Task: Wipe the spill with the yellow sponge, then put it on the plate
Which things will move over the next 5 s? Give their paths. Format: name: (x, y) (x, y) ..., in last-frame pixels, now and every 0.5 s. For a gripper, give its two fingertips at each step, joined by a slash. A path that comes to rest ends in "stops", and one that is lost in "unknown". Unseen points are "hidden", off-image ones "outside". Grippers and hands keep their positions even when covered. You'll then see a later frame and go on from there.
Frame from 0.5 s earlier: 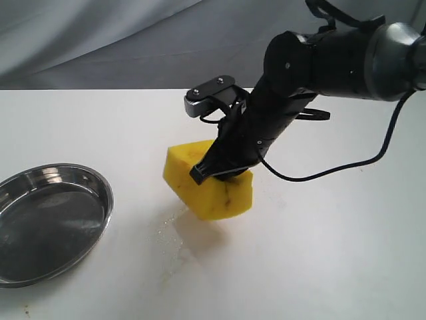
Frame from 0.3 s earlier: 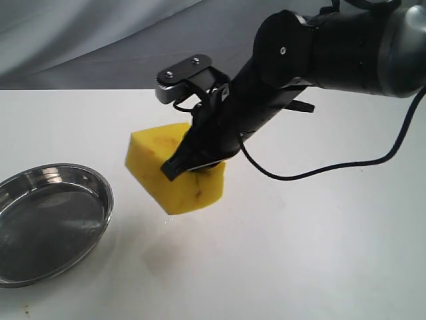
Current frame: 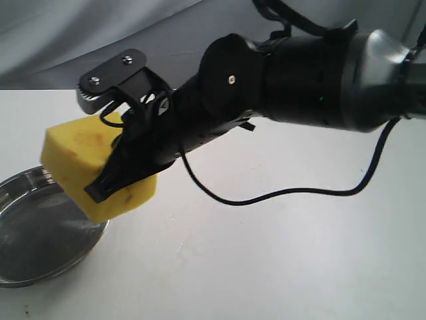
yellow sponge: (99, 167) (83, 188) (68, 209) (53, 231) stops
robot's right gripper: (116, 162)/(117, 161) (45, 204)/(49, 201) (23, 207)/(57, 179) (82, 161)/(84, 160) (200, 146)/(200, 146) (304, 136)/(304, 136) outside outside outside outside outside

